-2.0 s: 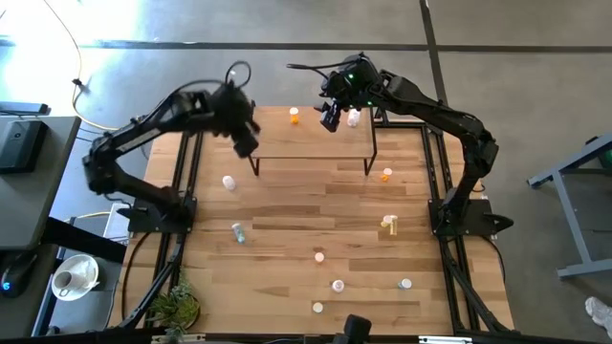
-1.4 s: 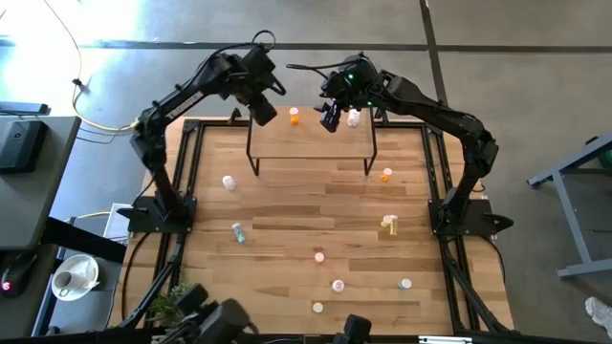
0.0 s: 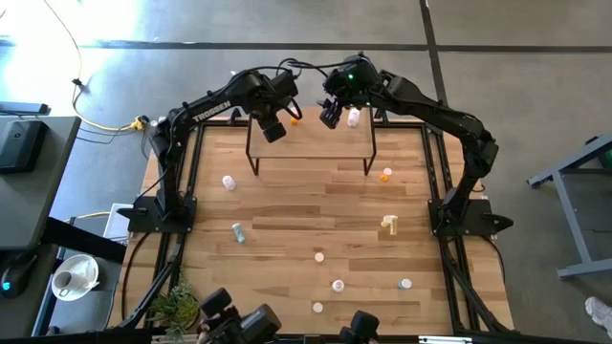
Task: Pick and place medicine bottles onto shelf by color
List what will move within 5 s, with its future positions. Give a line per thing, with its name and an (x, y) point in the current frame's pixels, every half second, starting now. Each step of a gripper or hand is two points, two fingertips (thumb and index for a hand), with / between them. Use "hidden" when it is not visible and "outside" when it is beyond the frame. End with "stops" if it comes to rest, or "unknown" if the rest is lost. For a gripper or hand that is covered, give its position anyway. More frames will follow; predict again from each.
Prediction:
robot's left gripper: (263, 116)/(266, 122) (262, 115)/(265, 120) (263, 113)/(267, 121) (265, 107)/(270, 117) (265, 101)/(271, 111) (275, 113)/(279, 123) (270, 125)/(275, 136) (276, 142)/(280, 152) (282, 155)/(285, 165) stops
robot's right gripper: (319, 102)/(325, 91) (319, 103)/(325, 92) (319, 103)/(325, 92) (319, 103)/(325, 92) (324, 121)/(328, 110) (339, 138)/(343, 127) (355, 152)/(360, 141) (375, 173)/(382, 164) (384, 197)/(392, 189) (386, 210)/(395, 203) (384, 217)/(393, 210)

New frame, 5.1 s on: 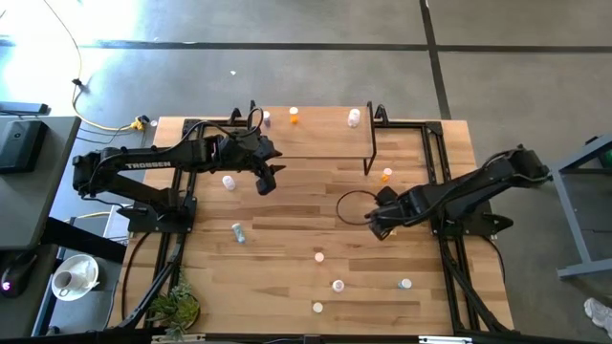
yellow bottle with white cap: hidden hidden hidden hidden (340, 177) (342, 153) (345, 114) (343, 89) (328, 111) hidden hidden
robot's left gripper: (282, 155)/(285, 166) (282, 155)/(285, 166) (282, 155)/(285, 166) (281, 153)/(284, 164) (282, 164)/(285, 174) (282, 176)/(284, 186) stops
robot's right gripper: (382, 220)/(391, 212) (383, 221)/(393, 214) (386, 222)/(391, 218) (375, 221)/(379, 216) (350, 192)/(354, 187) (341, 136)/(346, 131) (357, 84)/(362, 80) (349, 89)/(353, 84) (330, 113)/(333, 108) (329, 94)/(333, 89) (329, 107)/(332, 102)

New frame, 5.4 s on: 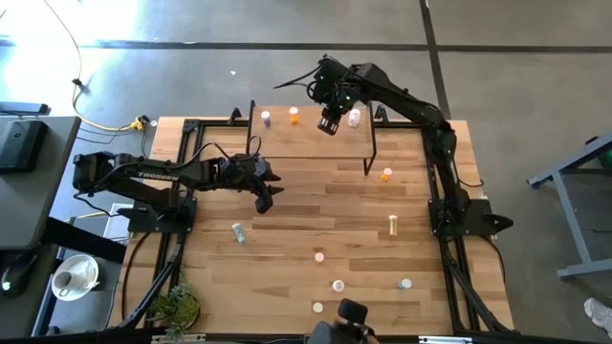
hand on the right: (359, 341)/(369, 333) (357, 340)/(367, 331) (355, 338)/(365, 328) (354, 337)/(364, 326) (353, 336)/(363, 325) (353, 336)/(363, 325) (353, 336)/(364, 324) (352, 332)/(365, 321) (354, 331)/(368, 320) (362, 336)/(374, 325) outside
robot's right gripper: (326, 118)/(329, 113) (327, 121)/(329, 116) (328, 120)/(330, 114) (328, 120)/(330, 114) (327, 120)/(329, 113) (327, 120)/(329, 113) (327, 120)/(329, 113) (326, 120)/(330, 109) (326, 120)/(330, 110) (328, 115)/(333, 105) (336, 132)/(340, 121)

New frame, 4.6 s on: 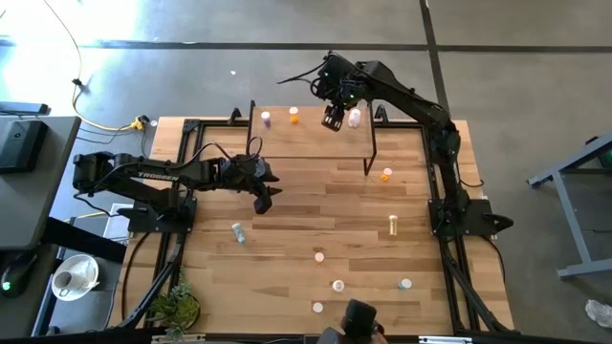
robot's left gripper: (279, 181)/(282, 190) (271, 188)/(274, 197) (261, 200)/(264, 209) (251, 211)/(255, 220) (247, 214)/(250, 224) (246, 206)/(250, 216) (232, 199)/(238, 208) (228, 203)/(236, 211) (224, 196)/(236, 203) (221, 193)/(234, 198) (219, 189)/(233, 193)
robot's right gripper: (330, 115)/(334, 104) (338, 137)/(342, 126) (331, 158)/(333, 146) (328, 170)/(329, 158) (334, 172)/(336, 159) (355, 188)/(357, 176) (368, 189)/(375, 179) (358, 186)/(365, 177) stops

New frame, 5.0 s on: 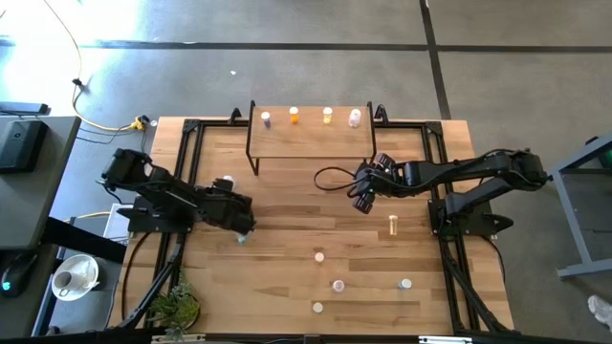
white medicine bottle: (229, 183) hidden hidden hidden hidden hidden (259, 202) (276, 202) (285, 205) (293, 207) (296, 205)
robot's left gripper: (219, 189)/(233, 193) (221, 186)/(234, 189) (223, 182)/(236, 184) (224, 181)/(234, 182) (226, 183)/(234, 186) (239, 194)/(245, 200) (268, 202)/(271, 210) (287, 198)/(289, 207) (296, 203)/(297, 212) (303, 207)/(303, 216) (305, 201)/(306, 210)
robot's right gripper: (356, 186)/(362, 176) (356, 187)/(362, 176) (356, 187)/(362, 176) (356, 187)/(362, 177) (356, 187)/(362, 177) (352, 189)/(357, 179) (328, 193)/(331, 181) (316, 192)/(316, 177) (305, 207)/(302, 191) (296, 214)/(293, 198) (296, 215)/(293, 200)

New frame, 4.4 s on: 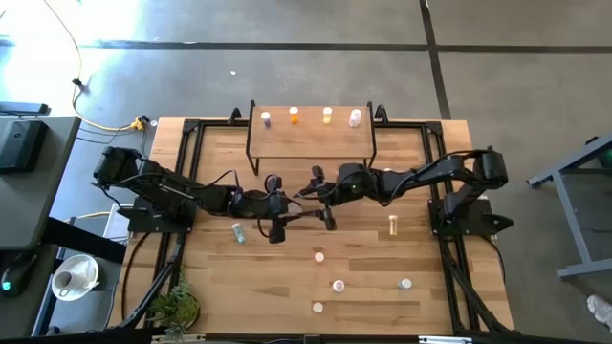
white medicine bottle: (293, 207) (295, 205) (298, 204) (298, 204) (309, 197) (328, 174) (355, 148) (356, 135) stops
robot's left gripper: (301, 206)/(302, 216) (305, 203)/(306, 212) (306, 199)/(307, 208) (305, 198)/(307, 209) (301, 197)/(303, 211) (295, 194)/(297, 208) stops
robot's right gripper: (297, 214)/(294, 198) (296, 216)/(293, 201) (295, 210)/(293, 199) (296, 209)/(295, 201) (303, 202)/(303, 194) (321, 175)/(322, 167) (352, 145)/(357, 138) (350, 133)/(355, 127) stops

